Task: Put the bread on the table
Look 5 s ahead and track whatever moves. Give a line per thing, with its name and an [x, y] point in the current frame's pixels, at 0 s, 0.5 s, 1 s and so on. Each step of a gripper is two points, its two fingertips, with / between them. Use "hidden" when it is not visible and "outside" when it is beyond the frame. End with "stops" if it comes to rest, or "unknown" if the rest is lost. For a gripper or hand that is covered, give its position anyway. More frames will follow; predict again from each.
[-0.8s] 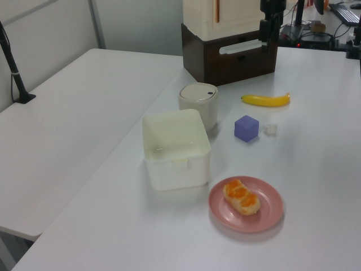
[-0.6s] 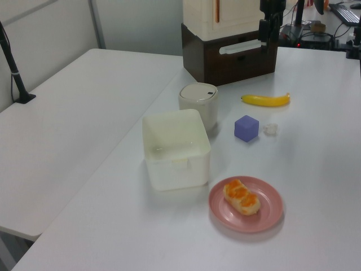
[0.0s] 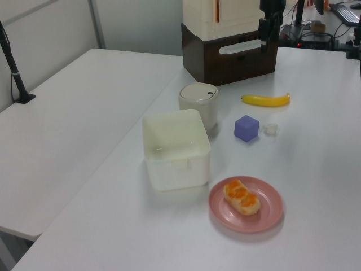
orange-topped bread roll: [241, 197] [241, 197] [241, 197] [241, 197] [241, 197] [241, 197] [242, 197] [243, 188] [250, 156] [250, 150] [250, 147]
gripper: [273, 43]/[264, 52] [266, 44]/[259, 51] [258, 49]/[253, 54] [251, 63]/[244, 72] [246, 121]/[234, 134] [249, 162]/[233, 180] [248, 184]/[233, 203] [240, 189]/[237, 192] [247, 149]/[245, 154] [253, 132]/[247, 147] [251, 105]/[241, 121]

